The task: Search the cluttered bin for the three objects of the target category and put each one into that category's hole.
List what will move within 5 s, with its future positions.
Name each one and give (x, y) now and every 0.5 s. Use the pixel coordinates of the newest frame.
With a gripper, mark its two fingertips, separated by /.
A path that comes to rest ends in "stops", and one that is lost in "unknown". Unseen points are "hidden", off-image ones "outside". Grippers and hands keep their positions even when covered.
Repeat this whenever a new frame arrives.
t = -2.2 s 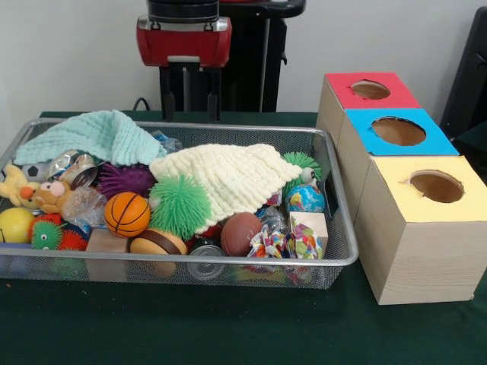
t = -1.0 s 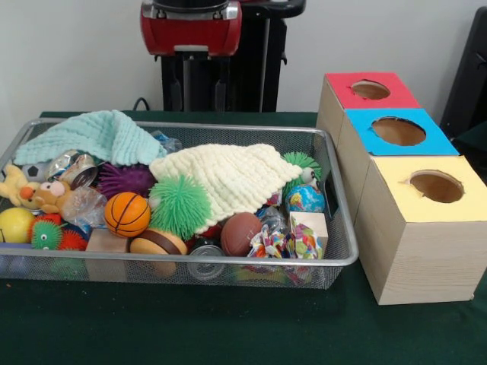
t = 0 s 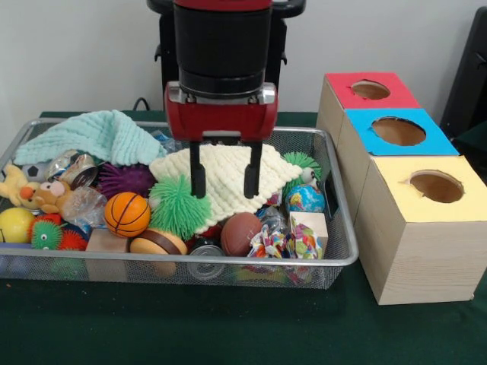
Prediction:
crumpled colorful dotted wrapper: (285, 252) (285, 252) (285, 252) (285, 252) (285, 252) (281, 253) (283, 255) (287, 256) (290, 248) (303, 220) (322, 196)
gripper: (242, 198)/(204, 199) (253, 218)/(217, 219) (264, 235)/(228, 236) (301, 242)/(267, 243) (312, 246)/(279, 246) (285, 259)/(255, 256) (286, 265)/(257, 262) (274, 266)/(274, 266) (272, 257)/(272, 257) (287, 223)/(287, 223) (302, 201)/(302, 201)

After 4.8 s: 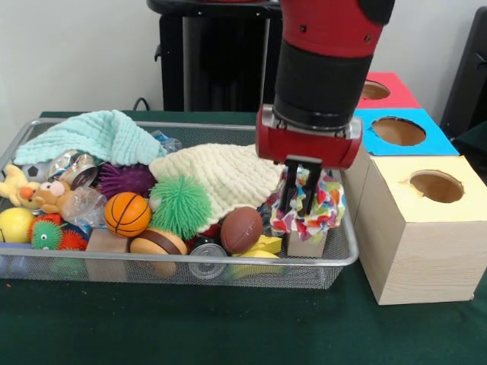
crumpled colorful dotted wrapper: (307, 205) (341, 187) (413, 170) (455, 163) (460, 162) (449, 167) (441, 174) (442, 186) (440, 194) (436, 202) hidden
gripper: (290, 214)/(290, 214) (318, 195)/(318, 195) (386, 180)/(386, 180) (438, 168)/(438, 168) (449, 166)/(449, 166) (434, 171)/(434, 171) (419, 185)/(419, 185) (424, 205)/(424, 205) (425, 219)/(425, 219) (415, 226)/(415, 226) (409, 235)/(409, 235)

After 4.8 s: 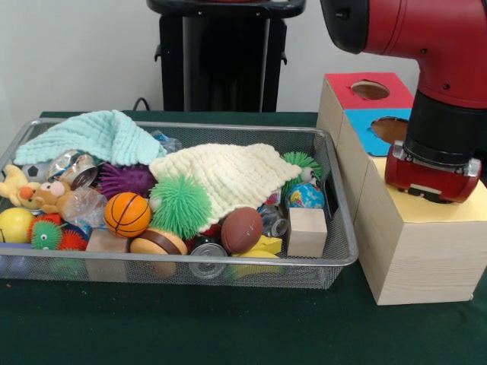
gripper: (409, 234)/(409, 234) (409, 235)/(409, 235) (421, 233)/(404, 229) (422, 235)/(403, 229) (418, 231)/(414, 230) (417, 230)/(414, 229) (418, 212)/(418, 212) (424, 193)/(424, 193) (406, 184)/(406, 184) (389, 159)/(389, 159) (322, 158)/(322, 158)

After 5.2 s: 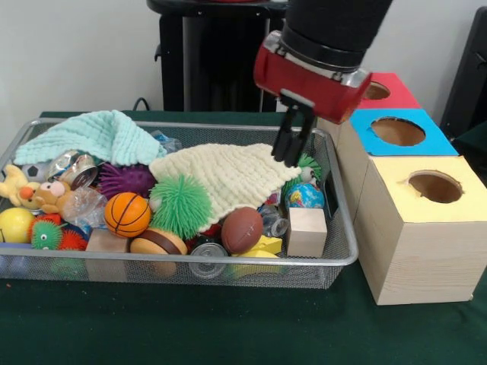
gripper: (282, 159)/(282, 159) (242, 160)/(242, 160) (210, 163)/(210, 163) (172, 159)/(172, 159) (125, 156)/(125, 156) (150, 168)/(150, 168) (205, 169)/(205, 169) (248, 171)/(246, 170) (283, 185)/(256, 173) (263, 195)/(238, 182) (226, 199)/(225, 199)

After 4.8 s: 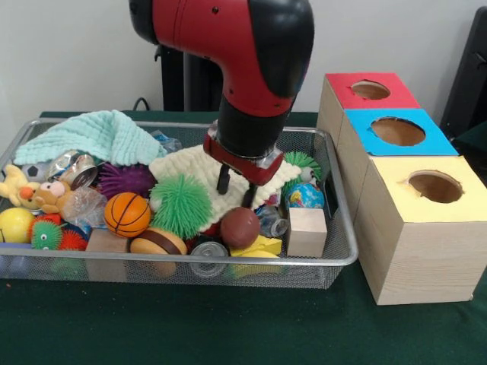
cream cloth: (224, 182) (222, 179) (217, 167) (199, 162) (176, 166) (166, 168) (148, 162) (119, 149) (100, 135) (95, 137) (117, 154)
gripper: (241, 202)/(223, 192) (226, 191)/(226, 191) (227, 168)/(227, 168) (179, 125)/(179, 125) (131, 115)/(131, 115) (125, 123)/(125, 123) (102, 117)/(102, 117) (68, 98)/(68, 98) (38, 77)/(38, 77) (31, 82)/(31, 82) (78, 132)/(78, 132)

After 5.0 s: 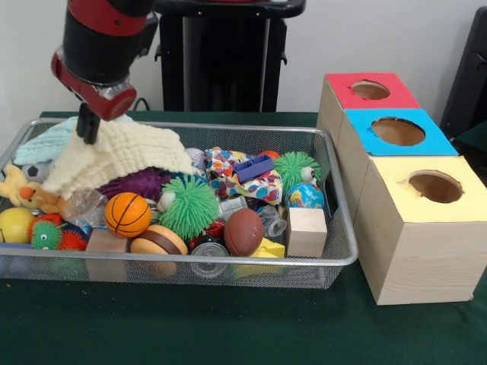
gripper: (78, 132)/(78, 132) (117, 165)/(115, 163) (137, 179)/(115, 164) (176, 182)/(153, 167) (243, 175)/(219, 159) (247, 179)/(225, 161) (242, 183)/(223, 166) (243, 177)/(226, 159) (233, 184)/(218, 167) (235, 200)/(221, 185) (226, 193)/(226, 193)

